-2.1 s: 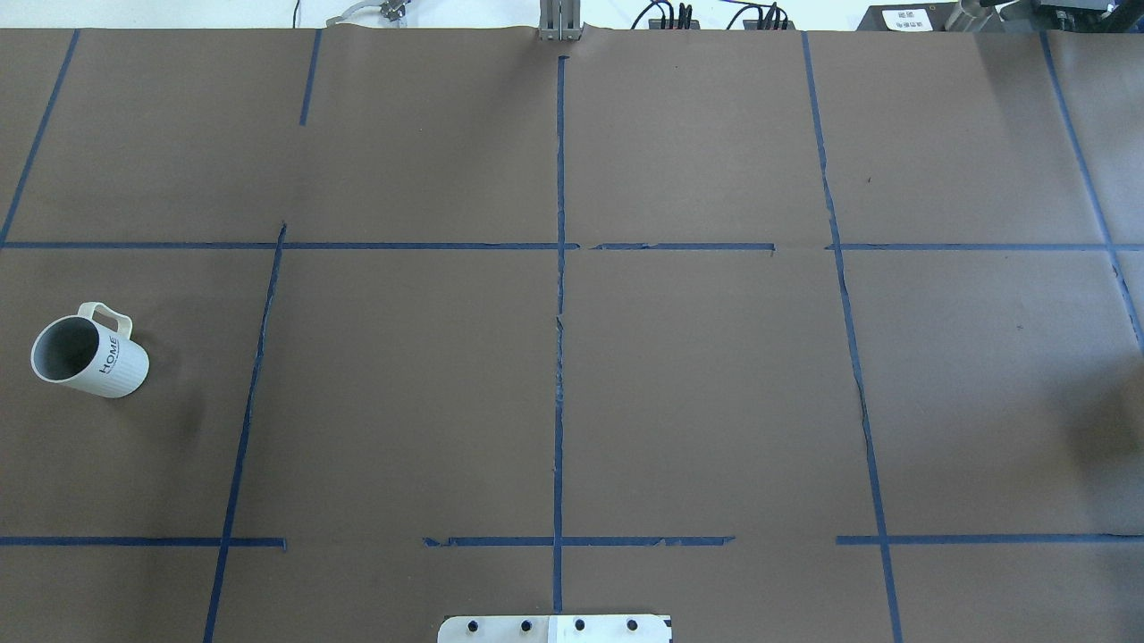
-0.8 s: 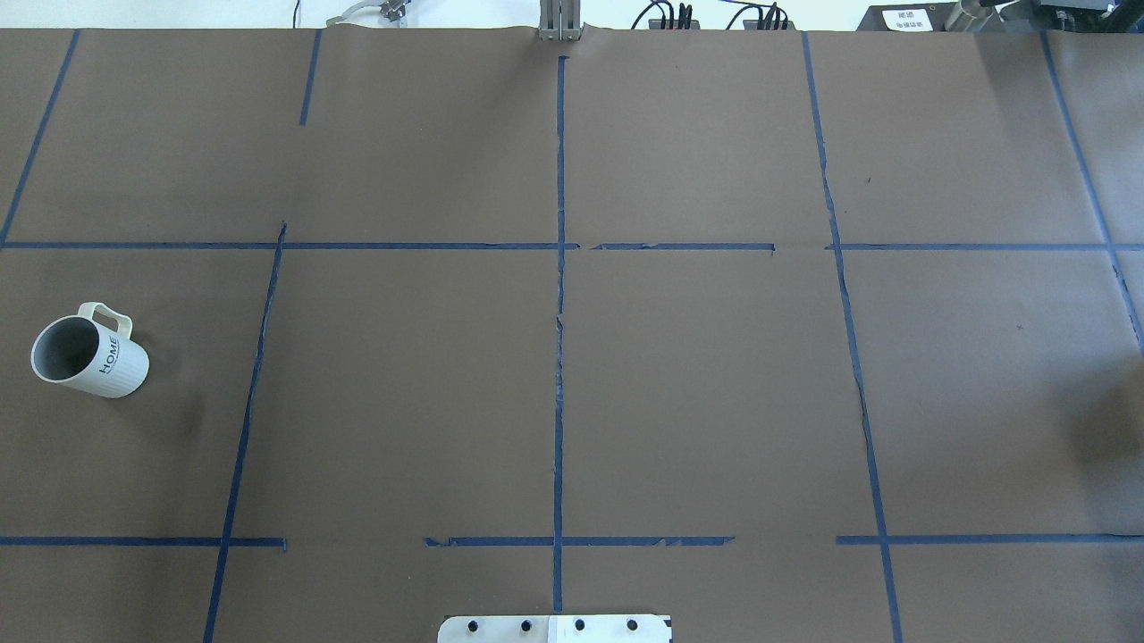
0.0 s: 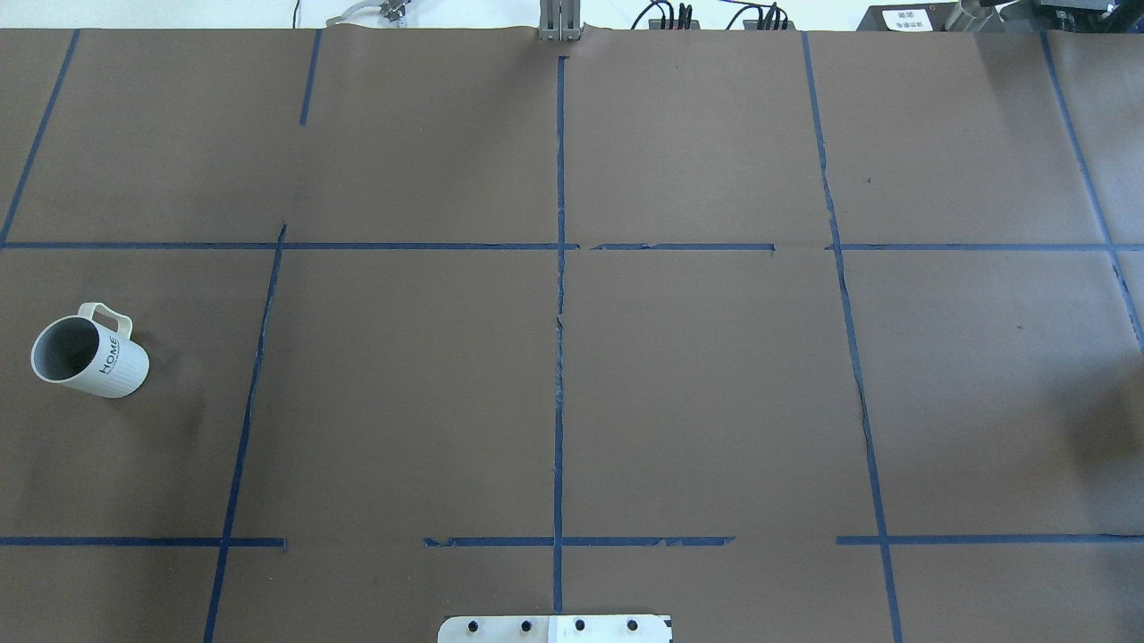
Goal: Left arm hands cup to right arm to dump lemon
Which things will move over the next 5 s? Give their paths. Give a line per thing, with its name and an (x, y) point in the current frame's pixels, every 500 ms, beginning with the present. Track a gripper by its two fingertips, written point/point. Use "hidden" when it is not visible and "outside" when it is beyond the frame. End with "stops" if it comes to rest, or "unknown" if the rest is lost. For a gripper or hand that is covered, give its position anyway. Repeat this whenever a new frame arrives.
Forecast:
white mug: (91, 354) (91, 354) (91, 354) (91, 354) (97, 348) (150, 327) (245, 314) (351, 322) (458, 330) (499, 343) (533, 357)
yellow-green lemon: hidden hidden hidden hidden hidden hidden hidden hidden (467, 339) (498, 352) (533, 366)
robot's left gripper: outside outside outside/(47, 348) (39, 361)/(85, 365) (64, 362)/(69, 363) (100, 339)/(103, 338) (231, 333)/(234, 332) (395, 349)/(398, 347) (434, 358)/(438, 356) (454, 362)/(457, 359) (501, 384)/(505, 381)
robot's right gripper: outside outside outside outside outside outside (1092, 306)/(1136, 287) (834, 292)/(887, 277) (653, 338)/(715, 311) (571, 397)/(640, 356) (551, 414)/(622, 370)

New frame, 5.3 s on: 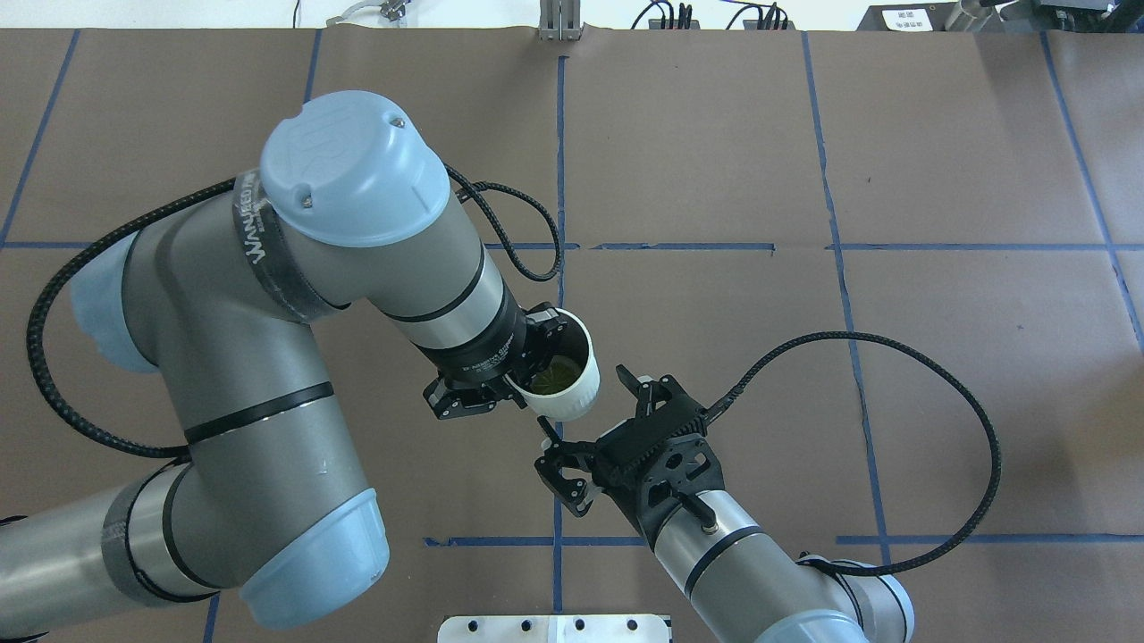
white mug: (554, 366) (566, 374) (577, 382) (587, 387) (596, 384) (676, 356) (839, 321) (960, 308) (1080, 294) hidden hidden
yellow-green lemon: (554, 375) (566, 383) (577, 390) (587, 397) (596, 396) (673, 371) (810, 338) hidden hidden hidden hidden
robot's left gripper: (522, 400)/(526, 397) (540, 420)/(543, 417) (551, 418)/(557, 415) (546, 425)/(585, 397) (500, 403)/(579, 343) (420, 355)/(498, 288) (402, 354)/(479, 287) (399, 362)/(476, 296) (398, 366)/(475, 301) (413, 380)/(490, 318) (413, 382)/(490, 320)
robot's right gripper: (545, 420)/(616, 374) (545, 423)/(614, 374) (546, 424)/(614, 372) (553, 418)/(614, 372) (559, 418)/(622, 373) (620, 387)/(686, 353) (777, 341)/(844, 326) (936, 327)/(992, 323) (1040, 311)/(1076, 320) outside outside

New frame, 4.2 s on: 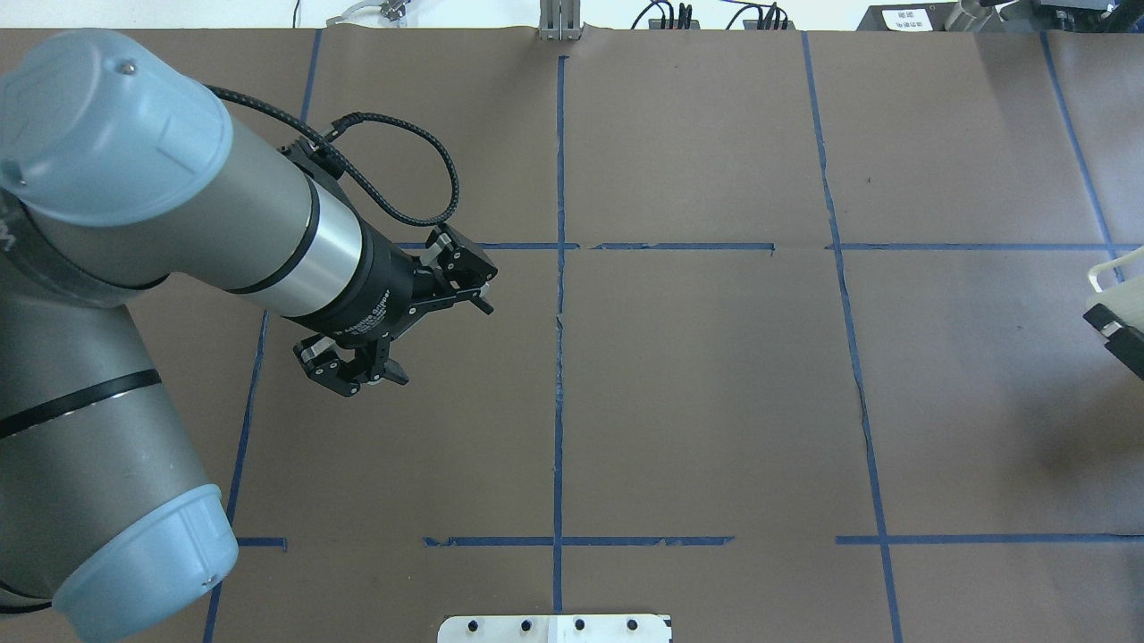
white mug: (1126, 289) hidden hidden hidden hidden hidden hidden hidden hidden hidden (1124, 260)
robot's right gripper: (1083, 308)/(1115, 318) outside outside outside outside outside outside outside outside outside (1139, 235)/(1104, 274)

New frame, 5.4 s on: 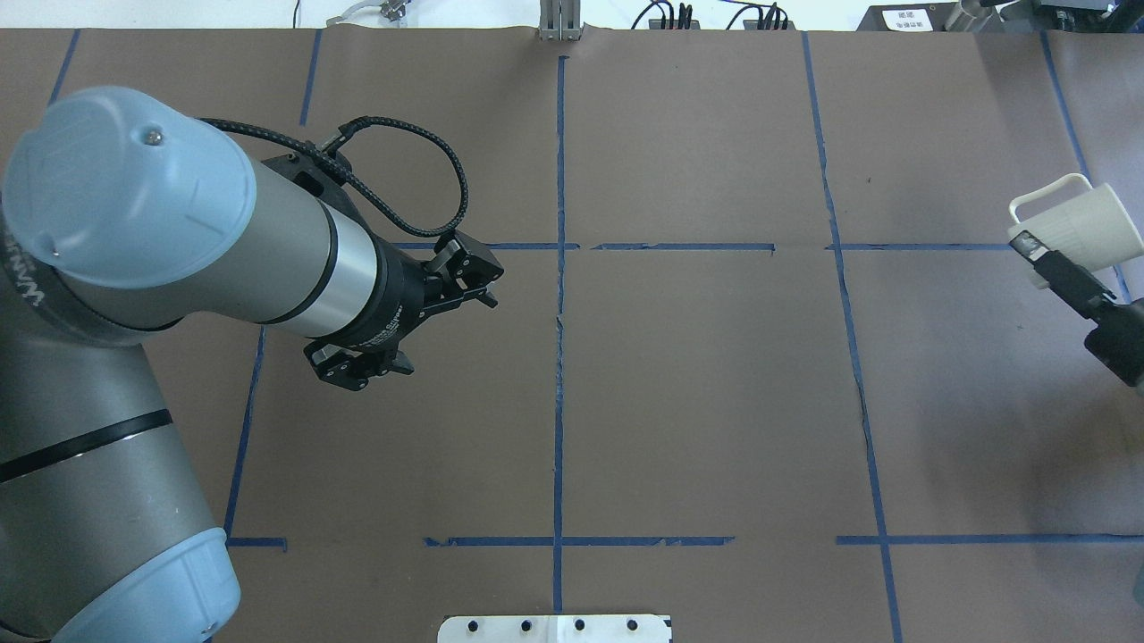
white mug: (1078, 227) (942, 215) (789, 240) (689, 311) (636, 350) (627, 359) stops
robot's left gripper: (410, 362)/(486, 301) (417, 360)/(495, 303) (446, 363)/(531, 314) (495, 348)/(582, 303) (527, 337)/(612, 297) (546, 358)/(630, 321) (549, 375)/(627, 342) (562, 374)/(616, 352) (565, 376)/(613, 356) (581, 371)/(594, 366) (579, 373)/(585, 370)
robot's right gripper: (1015, 235)/(1031, 253) (878, 242)/(920, 236) (730, 264)/(787, 253) (623, 345)/(688, 329) (595, 375)/(661, 352) (589, 378)/(655, 353) (590, 373)/(657, 347) (588, 374)/(655, 349) (583, 375)/(650, 349) (581, 375)/(649, 349) (579, 389)/(654, 360)

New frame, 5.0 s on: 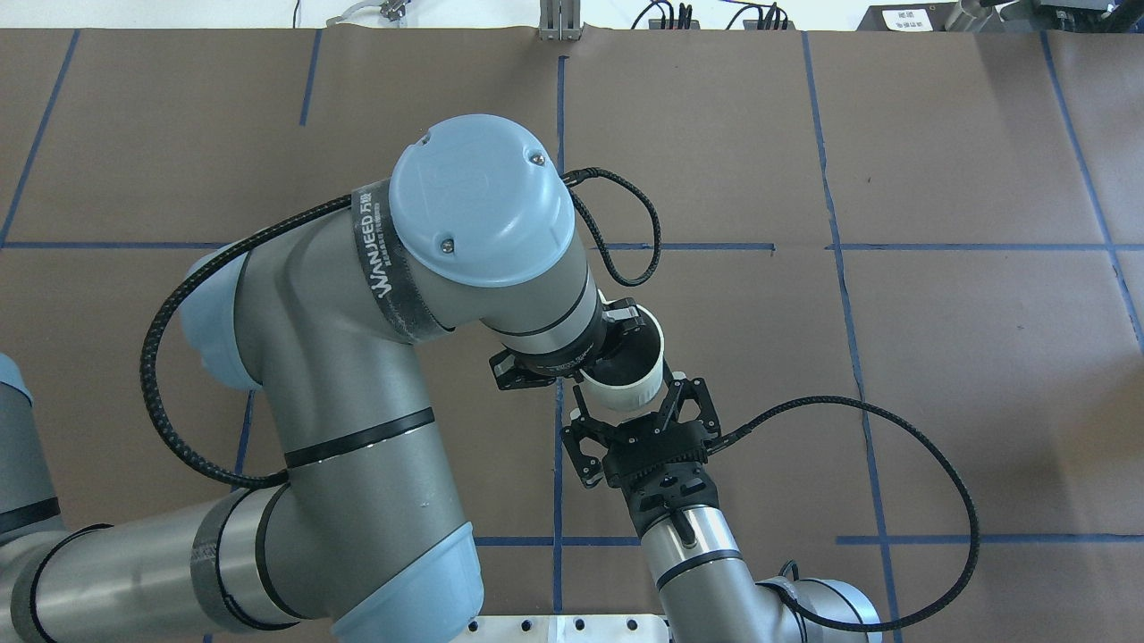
white mug: (620, 359) (601, 361) (483, 351) (351, 339) (246, 334) (186, 338) (126, 342) (83, 347) (78, 354) (74, 361) (73, 363)
robot's left gripper: (579, 373)/(585, 370) (557, 379)/(562, 377) (440, 363)/(445, 361) (300, 349)/(305, 348) (189, 335)/(194, 334) (99, 325)/(103, 326) (71, 326)/(75, 327) (41, 351)/(45, 351) (30, 361)/(35, 361) outside/(2, 351) outside
robot's right gripper: (579, 389)/(655, 361) (587, 390)/(660, 362) (615, 382)/(687, 354) (660, 342)/(729, 314) (715, 275)/(779, 249) (801, 233)/(864, 213) (896, 222)/(960, 211) (928, 241)/(995, 230) (935, 246)/(1002, 235) (998, 247)/(1064, 242) (1141, 299)/outside

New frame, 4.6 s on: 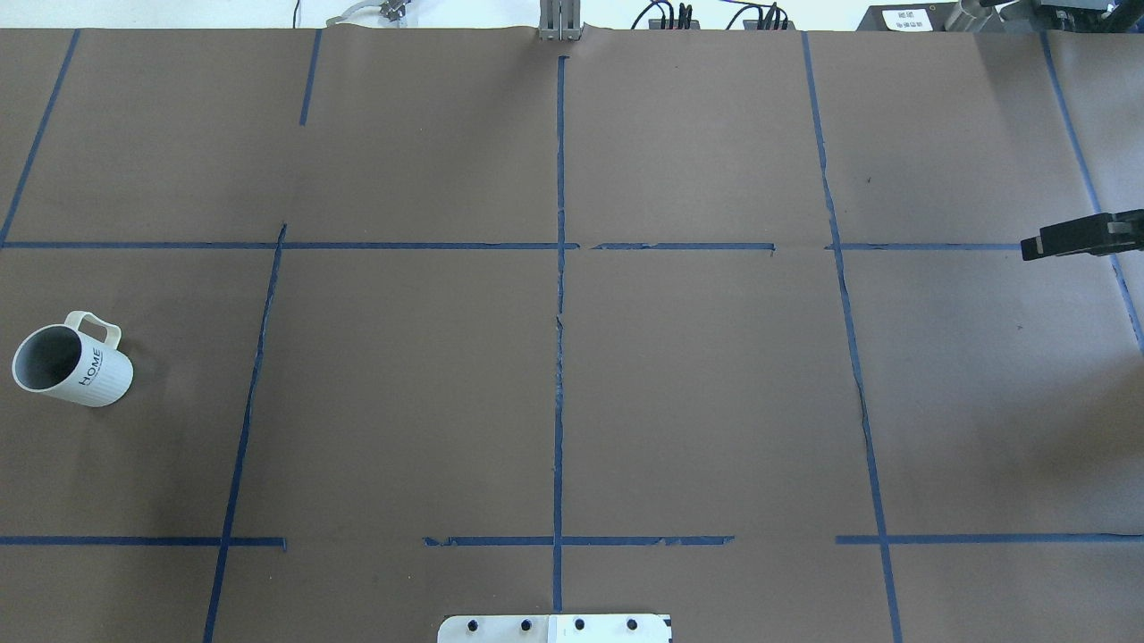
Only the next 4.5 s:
robot's right gripper: (1025, 253)/(1091, 248) outside outside outside outside outside outside stops

